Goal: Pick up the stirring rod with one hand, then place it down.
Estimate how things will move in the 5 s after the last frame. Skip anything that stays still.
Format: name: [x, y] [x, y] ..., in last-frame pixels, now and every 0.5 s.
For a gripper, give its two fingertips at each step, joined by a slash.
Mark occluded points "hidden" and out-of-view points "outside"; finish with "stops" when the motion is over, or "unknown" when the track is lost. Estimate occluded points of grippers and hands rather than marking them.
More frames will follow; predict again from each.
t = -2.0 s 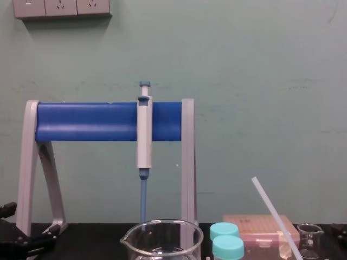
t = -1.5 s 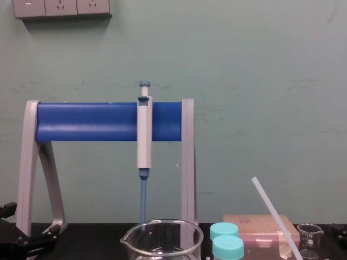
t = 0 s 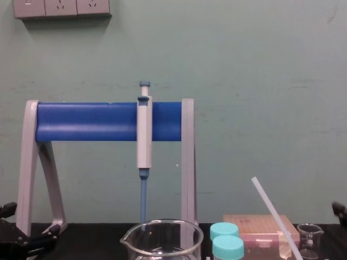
white translucent stirring rod: [287, 237] [287, 237] [287, 237] [287, 237] [287, 237] [287, 237] [287, 237] [287, 237] [287, 237] [288, 237] [291, 230]
right black gripper: [334, 208]/[346, 187] [296, 162]/[337, 136] [255, 162]/[291, 135] [238, 185]/[269, 162] [235, 200]/[264, 181] [237, 208]/[265, 190] [237, 209]/[263, 192] [240, 206]/[259, 194] [249, 203]/[255, 197] [251, 201]/[255, 198] [254, 193]/[258, 190]

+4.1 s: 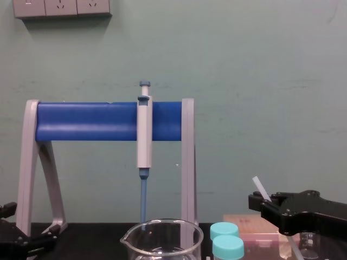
white translucent stirring rod: [288, 237] [288, 237] [291, 228] [294, 195] [297, 162] [304, 152] [306, 163] stops
right black gripper: [251, 201]/[255, 198] [252, 201]/[255, 198] [254, 191]/[258, 188] [262, 153]/[266, 150] [269, 114]/[274, 112] [279, 102]/[285, 99] [282, 112]/[288, 109] stops

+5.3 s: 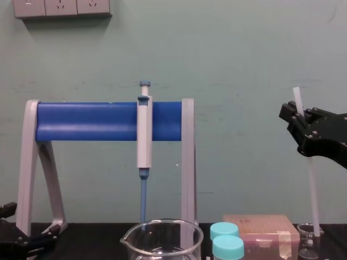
white translucent stirring rod: [306, 161] [306, 161] [306, 161] [306, 161] [305, 161] [301, 163] [297, 178] [292, 188] [293, 194] [291, 211] [290, 223]
right black gripper: [282, 110]/[288, 108] [282, 110]/[288, 108] [282, 110]/[288, 108] [282, 110]/[288, 108] [281, 110]/[287, 107] [275, 111]/[281, 108] [267, 124]/[274, 120] [261, 134]/[267, 130] [261, 142]/[267, 138] [258, 162]/[263, 158] [256, 176]/[261, 172]

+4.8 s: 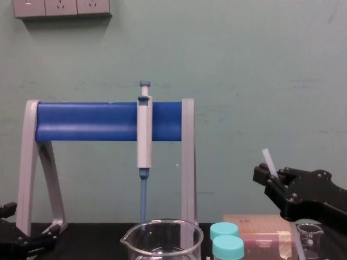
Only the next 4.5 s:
white translucent stirring rod: [290, 222] [290, 226] [290, 230] [288, 235] [286, 237] stops
right black gripper: [256, 174]/[261, 170] [256, 180]/[261, 176] [256, 186]/[261, 182] [247, 189]/[266, 177] [241, 192]/[270, 173] [238, 185]/[272, 162] [259, 137]/[299, 117] [298, 162]/[339, 142] [310, 190]/[346, 171] [315, 214]/[346, 197]

